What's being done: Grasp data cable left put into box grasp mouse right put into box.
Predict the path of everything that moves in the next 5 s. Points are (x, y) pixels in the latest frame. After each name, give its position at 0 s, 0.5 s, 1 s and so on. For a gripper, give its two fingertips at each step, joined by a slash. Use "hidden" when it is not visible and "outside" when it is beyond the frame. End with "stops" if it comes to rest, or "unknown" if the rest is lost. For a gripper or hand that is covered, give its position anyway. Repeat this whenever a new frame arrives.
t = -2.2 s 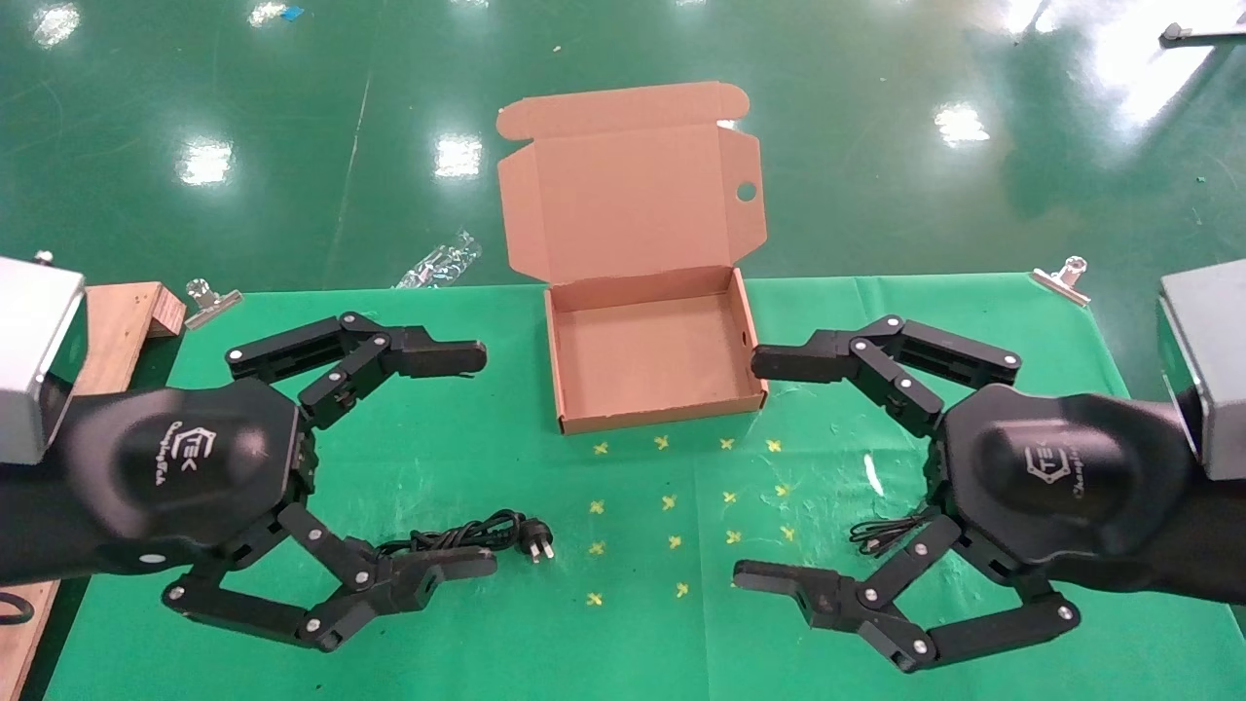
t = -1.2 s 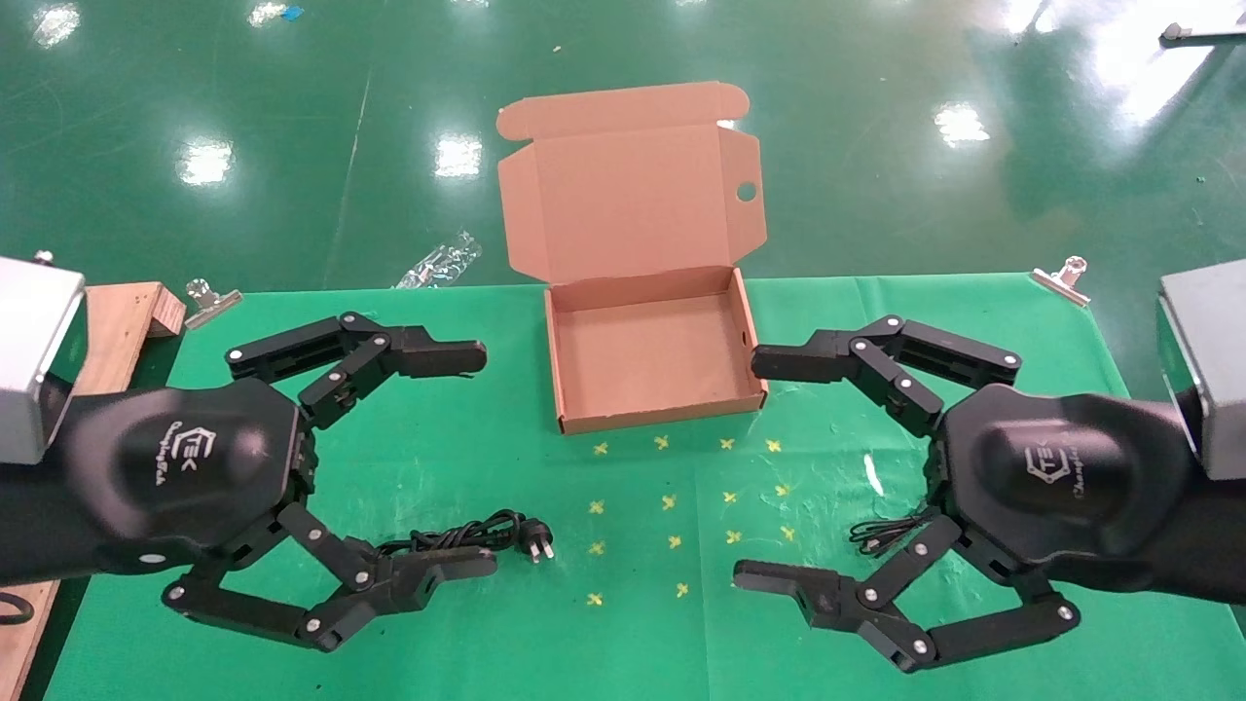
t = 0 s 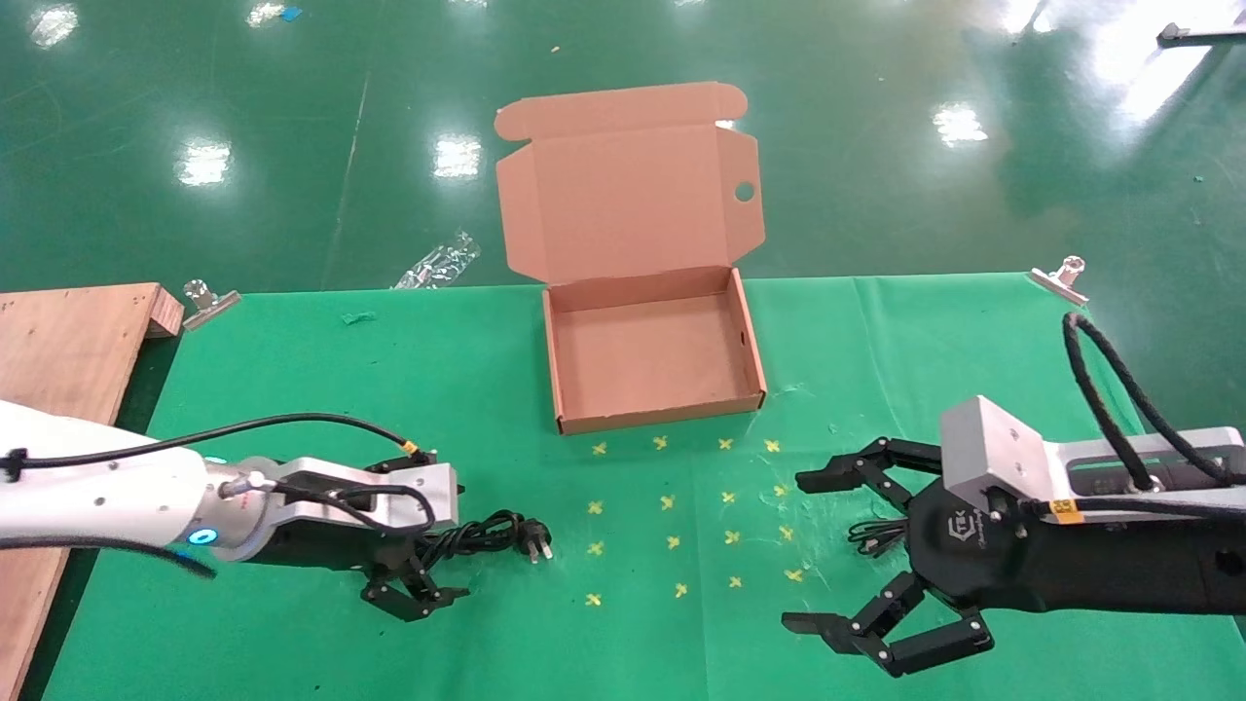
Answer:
black bundled power cable: (461, 539) (461, 539) (461, 539) (461, 539) (461, 539) (461, 538) (461, 537) (461, 535) (461, 535) (478, 486) (525, 400)
black wired mouse: hidden hidden (1053, 504) (1053, 504) (1053, 504) (1053, 504) (1053, 504) (1053, 504) (1053, 504) (1028, 487) (956, 432)
robot's left gripper: (455, 591)/(457, 509) (454, 581)/(456, 504) (451, 581)/(453, 505) (451, 581)/(453, 505) (451, 581)/(453, 504) (452, 580)/(453, 505) (455, 573)/(457, 513) (460, 557)/(461, 529) (461, 551)/(461, 535) (467, 510)/(466, 494) (589, 382)/(587, 366)
robot's right gripper: (811, 601)/(819, 493) (819, 618)/(825, 510) (894, 649)/(890, 551) (928, 572)/(915, 492) (933, 560)/(919, 484) (932, 557)/(919, 483) (928, 551)/(917, 493) (920, 536)/(915, 510) (917, 527)/(916, 519) (918, 476)/(917, 470) (932, 331)/(932, 324)

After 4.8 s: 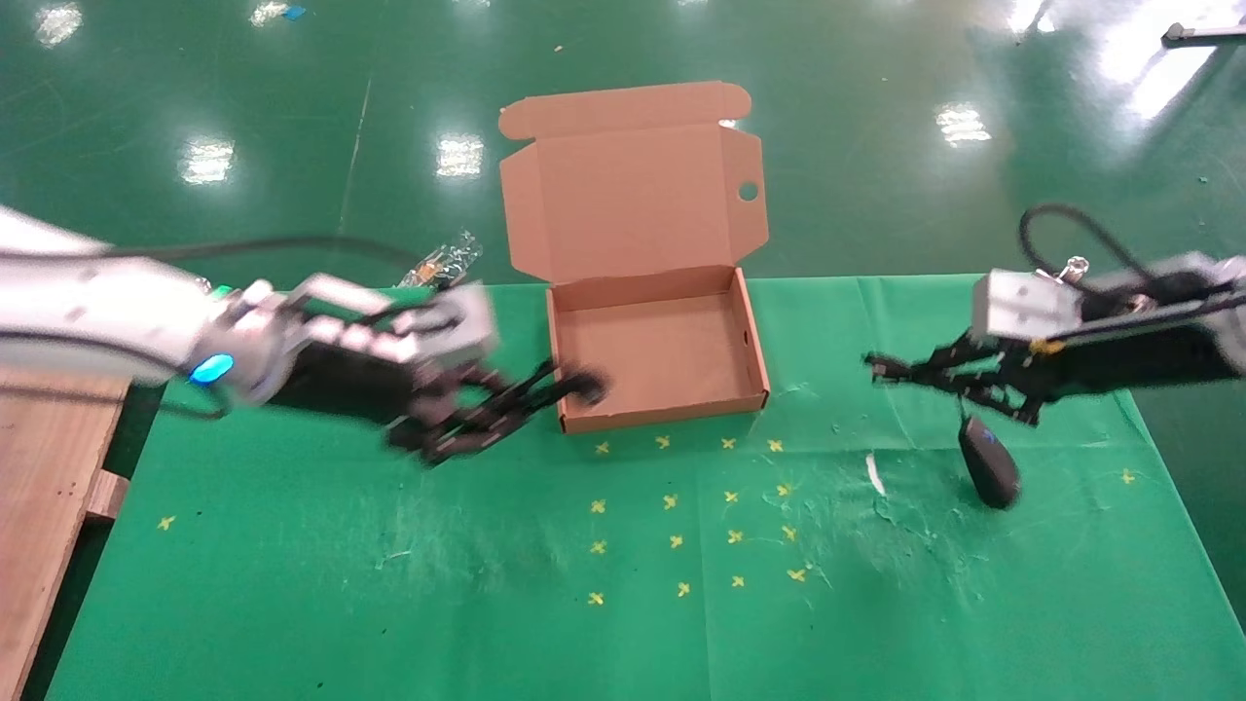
black bundled power cable: (502, 411) (559, 384) (616, 358) (662, 337) stops
black wired mouse: (989, 461) (906, 388) (822, 314) (731, 270) (608, 346) (616, 367) (625, 370) stops
robot's left gripper: (525, 428)/(523, 412) (648, 349)/(647, 334) (657, 338)/(654, 320) (508, 255)/(492, 223) (436, 247)/(403, 196) (434, 250)/(395, 191) (436, 249)/(396, 190) (437, 250)/(398, 191) (437, 250)/(398, 191) (446, 262)/(407, 204) (500, 315)/(459, 263)
robot's right gripper: (926, 378)/(927, 372) (938, 296)/(938, 290) (894, 242)/(895, 235) (777, 185)/(777, 178) (652, 275)/(652, 269) (660, 317)/(660, 311) (659, 322)/(660, 305) (660, 335)/(663, 288) (655, 340)/(669, 268) (670, 339)/(697, 256) (706, 363)/(737, 267)

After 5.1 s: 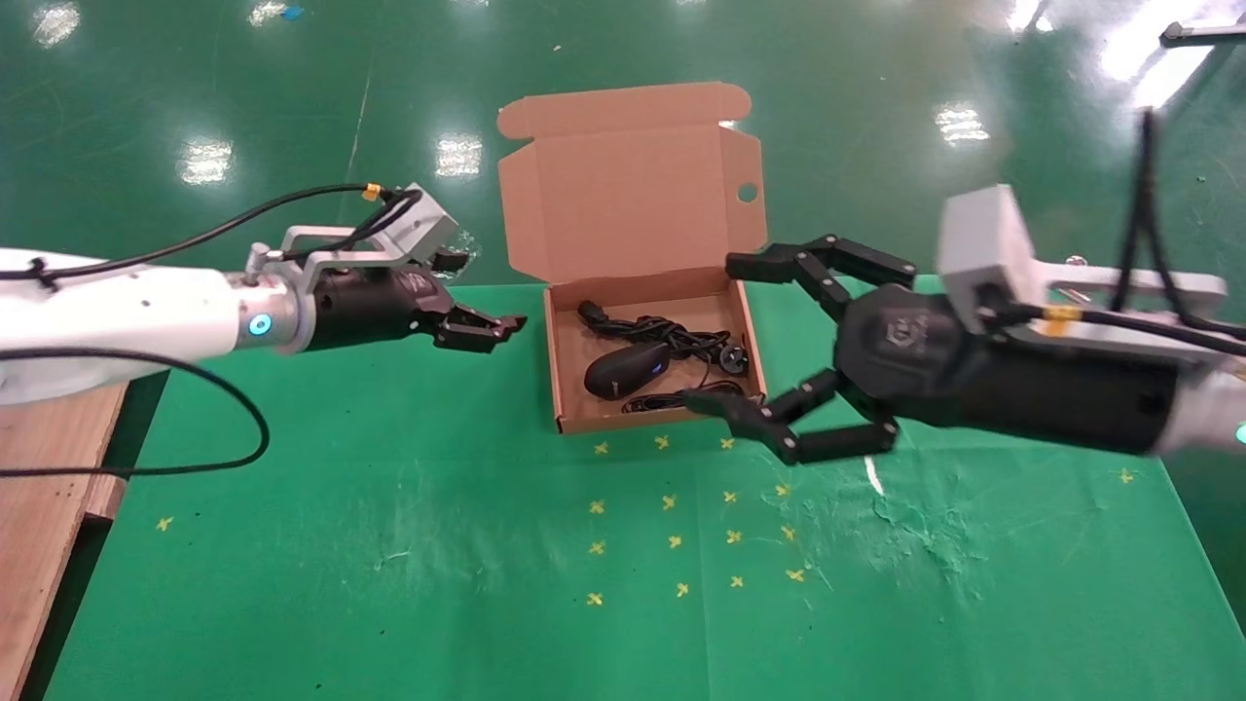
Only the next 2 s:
robot's left gripper: (510, 322)/(468, 271) (539, 348)/(499, 289) (529, 399)/(498, 309) (473, 554)/(470, 391) (467, 568)/(467, 399)
robot's right gripper: (714, 375)/(745, 274) (764, 488)/(781, 345) (780, 538)/(789, 377) stops

